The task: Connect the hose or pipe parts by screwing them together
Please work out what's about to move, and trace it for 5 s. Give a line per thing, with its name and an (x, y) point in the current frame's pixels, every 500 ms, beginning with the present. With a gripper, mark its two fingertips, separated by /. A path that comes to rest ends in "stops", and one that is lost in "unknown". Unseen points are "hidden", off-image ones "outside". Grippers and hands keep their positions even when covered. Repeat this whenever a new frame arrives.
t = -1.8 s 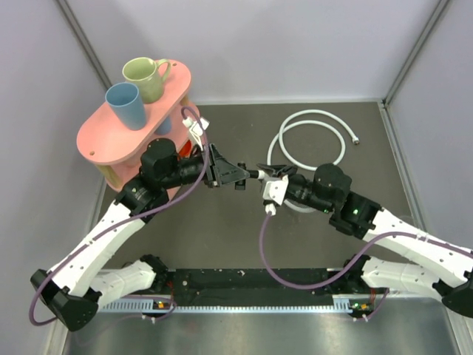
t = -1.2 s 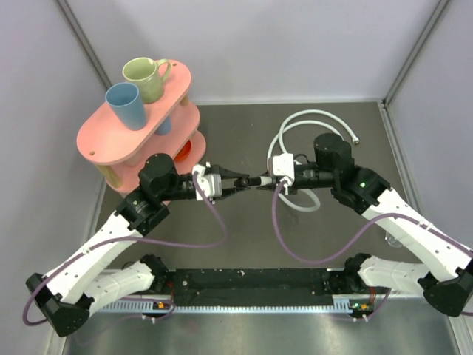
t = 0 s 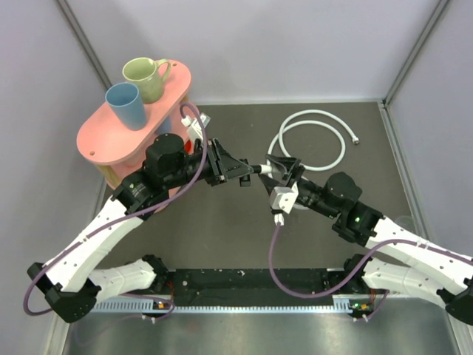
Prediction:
black T-shaped fitting: (246, 172) (246, 172) (244, 174) (244, 177) (244, 170) (249, 176) (247, 180) (248, 183) (247, 176) (247, 172) (246, 171)
robot's left gripper: (248, 169)/(251, 168) (248, 171)/(251, 168) (244, 173)/(247, 179) (247, 175)/(249, 183) (247, 166)/(251, 167) (252, 173)/(255, 171) (248, 171)/(250, 177) (252, 179)/(254, 186) (247, 161)/(251, 162) (248, 169)/(250, 166) (248, 170)/(250, 166)
robot's right gripper: (259, 173)/(265, 156) (257, 167)/(259, 163) (253, 174)/(253, 169) (257, 185)/(258, 168) (265, 182)/(273, 155) (261, 170)/(262, 167) (254, 173)/(254, 168) (257, 190)/(258, 168) (264, 182)/(270, 161) (259, 171)/(265, 156) (258, 170)/(262, 158)

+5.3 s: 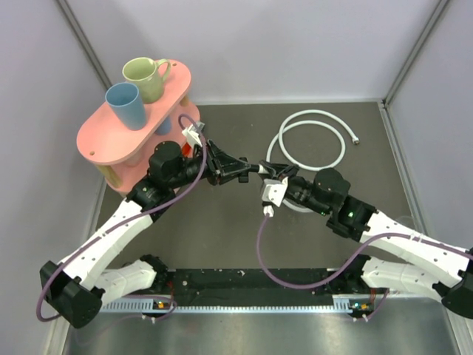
black T-shaped fitting: (245, 169) (251, 179) (255, 182) (250, 167) (252, 169) (253, 170) (258, 182) (257, 188) (246, 185) (243, 193) (243, 205)
robot's left gripper: (249, 168)/(250, 165) (254, 172)/(257, 176) (256, 180)/(257, 188) (247, 156)/(251, 156) (255, 168)/(257, 165) (256, 167)/(259, 166) (260, 180)/(261, 187) (262, 179)/(266, 199) (236, 163)/(248, 187) (221, 174)/(234, 196) (222, 175)/(235, 198)
robot's right gripper: (258, 167)/(259, 163) (261, 176)/(262, 171) (262, 189)/(263, 178) (268, 182)/(277, 156) (262, 172)/(270, 152) (264, 165)/(266, 160) (263, 186)/(264, 180) (266, 195)/(267, 190) (256, 193)/(258, 188) (248, 200)/(250, 197) (243, 202)/(249, 195)

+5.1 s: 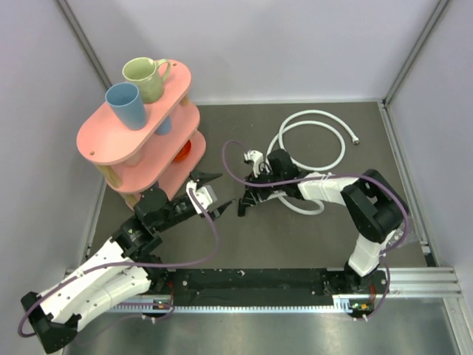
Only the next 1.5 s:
black T-shaped fitting: (243, 207) (250, 192) (259, 172) (259, 172)
robot's left gripper: (222, 175)/(235, 198) (220, 172)/(236, 199) (209, 155)/(231, 177) (198, 154)/(220, 175)
robot's right gripper: (242, 200)/(249, 192) (253, 175)/(270, 158) (295, 166)/(320, 151) (311, 171)/(338, 160)

